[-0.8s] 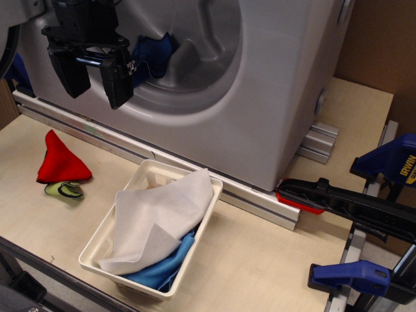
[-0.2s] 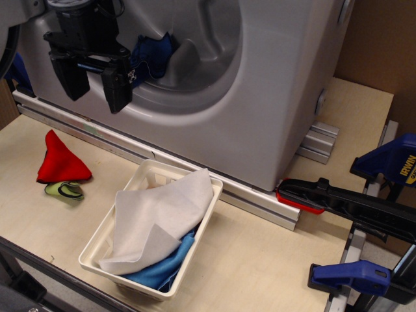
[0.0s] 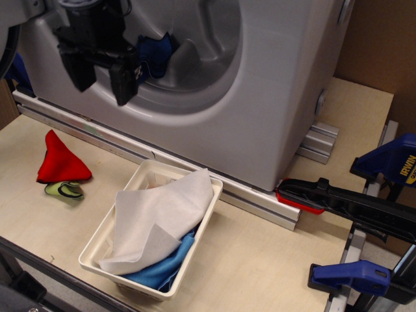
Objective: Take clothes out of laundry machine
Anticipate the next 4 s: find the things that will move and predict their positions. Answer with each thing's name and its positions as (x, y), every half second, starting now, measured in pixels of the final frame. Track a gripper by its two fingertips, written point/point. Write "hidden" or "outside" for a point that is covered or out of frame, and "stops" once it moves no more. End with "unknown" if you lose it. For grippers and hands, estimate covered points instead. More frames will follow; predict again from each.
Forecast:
blue toy jeans cloth: (148, 60) (148, 60) (146, 61) (140, 63) (134, 63) (164, 103) (165, 170) (147, 215) (131, 230)
black robot gripper: (84, 89)/(124, 103) (98, 65)/(137, 78) (110, 56)/(141, 66) (116, 68)/(131, 74) (112, 69)/(123, 75) (142, 109)/(153, 115) (143, 174)/(154, 180) (124, 220)/(136, 225) (113, 208)/(147, 221)

